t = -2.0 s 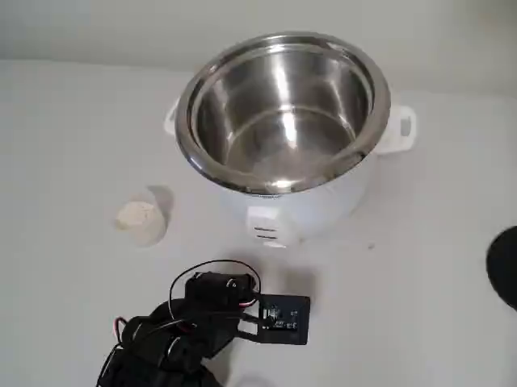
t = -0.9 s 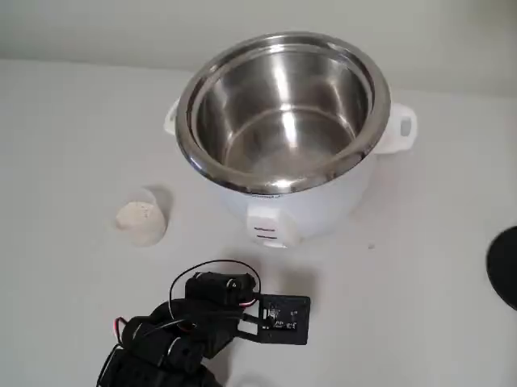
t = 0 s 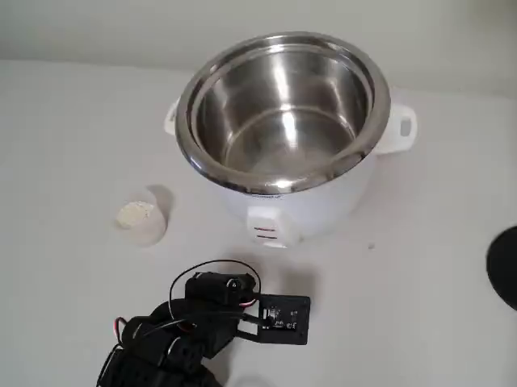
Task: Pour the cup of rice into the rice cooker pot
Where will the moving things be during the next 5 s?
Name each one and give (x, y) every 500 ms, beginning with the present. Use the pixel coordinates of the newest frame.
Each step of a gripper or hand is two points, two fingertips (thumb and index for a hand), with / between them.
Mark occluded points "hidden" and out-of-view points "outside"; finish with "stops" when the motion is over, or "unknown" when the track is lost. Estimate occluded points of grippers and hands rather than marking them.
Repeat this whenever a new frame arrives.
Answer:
translucent plastic rice cup: (137, 216) (137, 216) (137, 216) hidden (130, 218) (104, 226) (114, 228) (119, 227) stops
black robot gripper: (246, 279)/(247, 290) (246, 279)/(247, 290) (246, 279)/(247, 290) (246, 279)/(247, 290) (246, 279)/(247, 290) (246, 279)/(247, 290) (246, 279)/(247, 290) (246, 278)/(247, 290) (238, 276)/(241, 288) (186, 272)/(210, 280) (121, 268)/(181, 256)
human hand with red wristband: outside outside (63, 186)/(78, 192) (259, 168)/(297, 177) (86, 216)/(159, 204) (80, 231)/(128, 221) (82, 242)/(134, 228) outside outside outside outside

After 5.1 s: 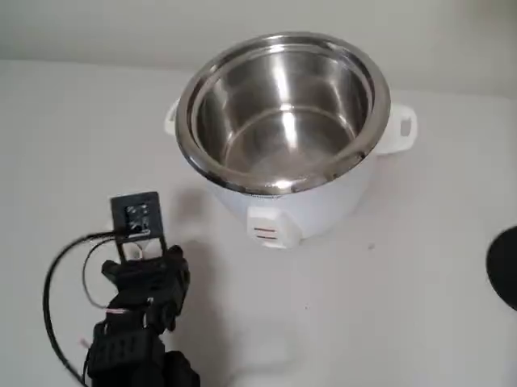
translucent plastic rice cup: (119, 227) hidden hidden hidden hidden (123, 108) (181, 33) (210, 48) (231, 54) (223, 59) (183, 53)
black robot gripper: (107, 267)/(175, 250) (103, 251)/(163, 231) (99, 235)/(150, 212) (97, 194)/(143, 173) (92, 155)/(137, 135) (97, 101)/(146, 89) (143, 8)/(202, 36) (178, 0)/(206, 72) (212, 1)/(217, 88) (210, 2)/(210, 85) (149, 0)/(186, 68)

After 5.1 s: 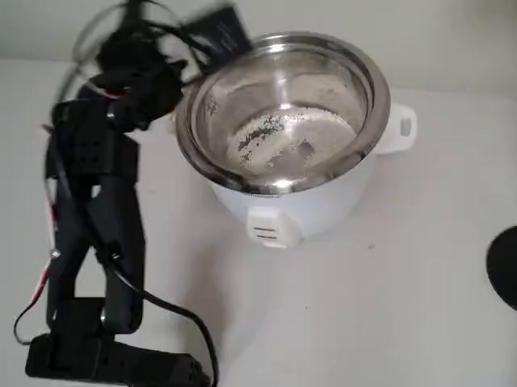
translucent plastic rice cup: (175, 52) (142, 138) (133, 221) (141, 213) (157, 199) (163, 193) stops
black robot gripper: (137, 0)/(181, 65) (109, 125)/(165, 141) (113, 227)/(162, 207) (111, 223)/(165, 202) (92, 216)/(176, 204) (67, 193)/(166, 210) (147, 241)/(198, 257) (228, 290)/(230, 304) (238, 296)/(236, 310) stops

